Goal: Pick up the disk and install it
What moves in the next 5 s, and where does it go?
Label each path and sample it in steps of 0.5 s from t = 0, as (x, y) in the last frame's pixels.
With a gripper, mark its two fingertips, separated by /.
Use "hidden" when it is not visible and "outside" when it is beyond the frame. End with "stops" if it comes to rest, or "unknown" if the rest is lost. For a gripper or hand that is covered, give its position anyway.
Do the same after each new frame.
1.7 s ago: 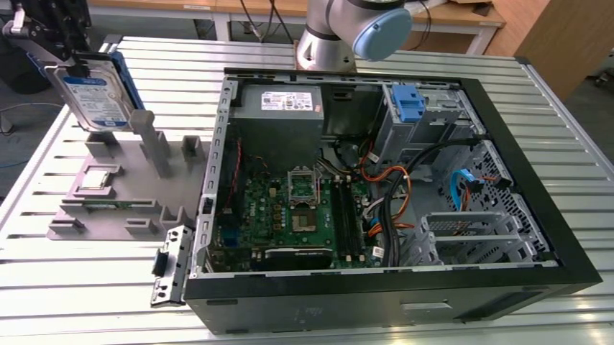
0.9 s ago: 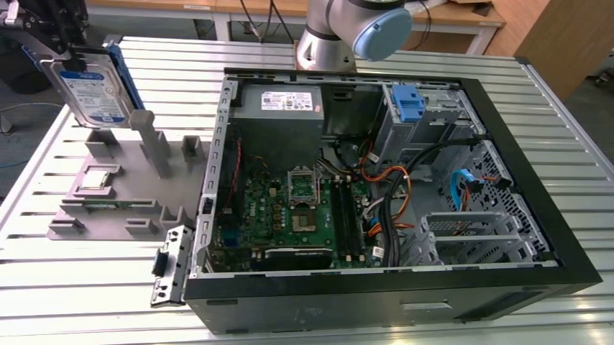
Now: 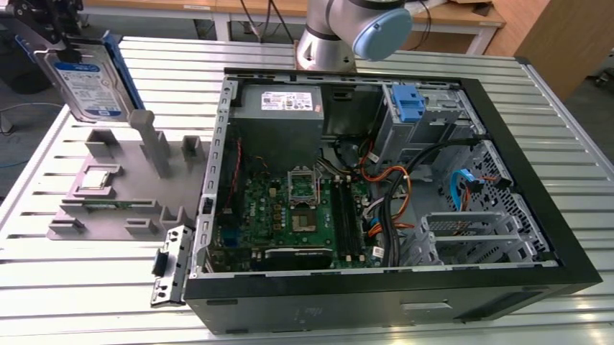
hard disk in blue caddy: (88, 80) (86, 76) (84, 71) (82, 66) (80, 61) (80, 61) (79, 60) (77, 58) stops
gripper: (81, 51)/(73, 62) (78, 45)/(69, 57) (74, 39)/(65, 50) (69, 31)/(61, 42) (68, 28)/(60, 40) (68, 28)/(59, 39) (68, 27)/(58, 38) (66, 23)/(56, 34) stops

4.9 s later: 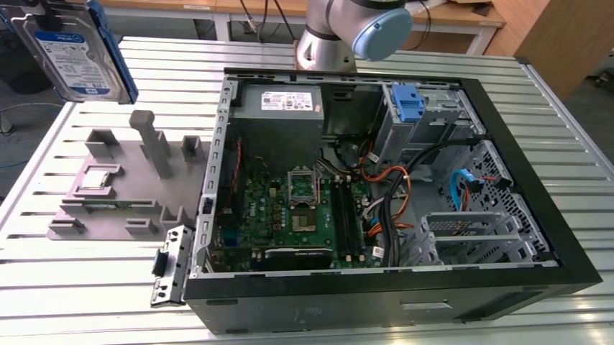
hard disk in blue caddy: (75, 55) (74, 53) (73, 52) (72, 51) (71, 49) (70, 48) (69, 46) (68, 44) (68, 43) (65, 39) (62, 34)
gripper: (64, 20)/(54, 31) (62, 16)/(52, 27) (60, 13)/(51, 24) (60, 13)/(51, 24) (60, 13)/(50, 24) (58, 9)/(48, 20) (57, 7)/(47, 18) (57, 7)/(47, 18) (56, 6)/(46, 17) (54, 2)/(44, 13) outside/(40, 5)

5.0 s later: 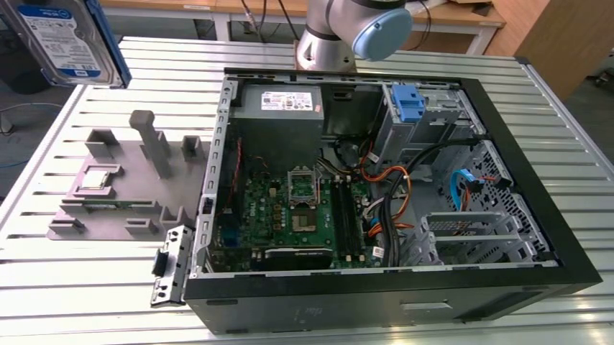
hard disk in blue caddy: (62, 34) (59, 29) (56, 23) (54, 18) (53, 15) (55, 14) (59, 14) (71, 14) (83, 14) (96, 14) (106, 15)
gripper: outside/(40, 5) outside outside outside outside outside outside outside outside outside outside

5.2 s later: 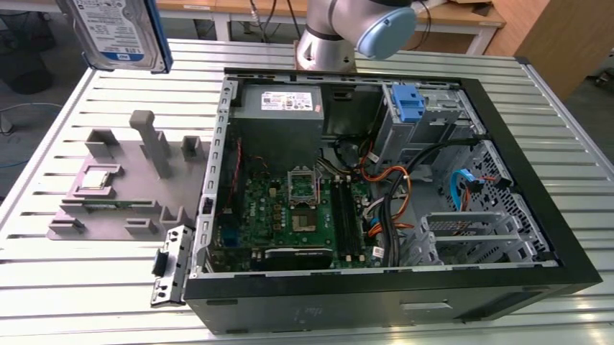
hard disk in blue caddy: (109, 15) (115, 18) (121, 20) (128, 23) (136, 25) (148, 26) (162, 28) (173, 28) (181, 29) (186, 29) (191, 29)

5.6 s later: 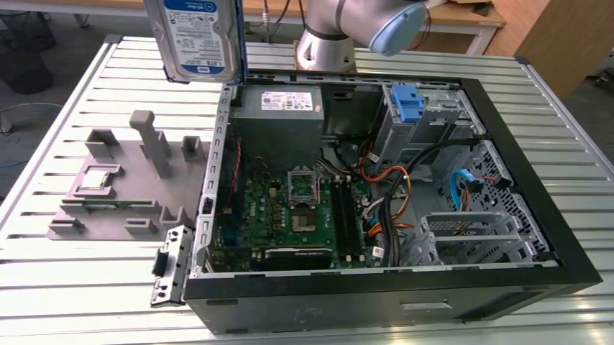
hard disk in blue caddy: (197, 29) (207, 29) (217, 30) (232, 30) (250, 31) (268, 32) (286, 32) (305, 34) (322, 34) (332, 35) (339, 35)
gripper: outside outside outside outside outside/(244, 0) outside/(265, 2) outside/(284, 3) outside/(304, 4) outside/(323, 5) outside/(338, 6) outside/(343, 7)

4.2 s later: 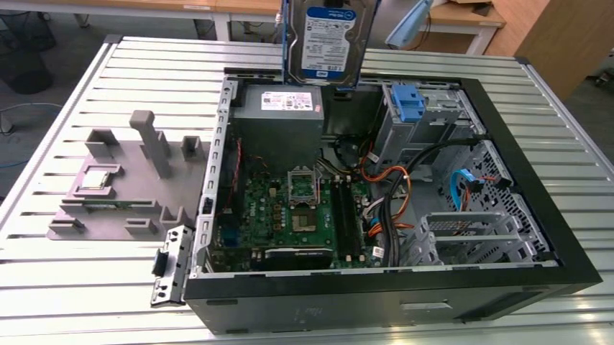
hard disk in blue caddy: (328, 34) (335, 35) (340, 37) (342, 39) (343, 41) (343, 42) (343, 43) (344, 44) (344, 46) stops
gripper: outside/(330, 6) outside/(341, 6) outside/(344, 7) outside/(346, 10) (346, 1)/(347, 12) (346, 2)/(348, 13) (346, 2)/(348, 13) (346, 3)/(348, 15) (347, 6)/(349, 17) stops

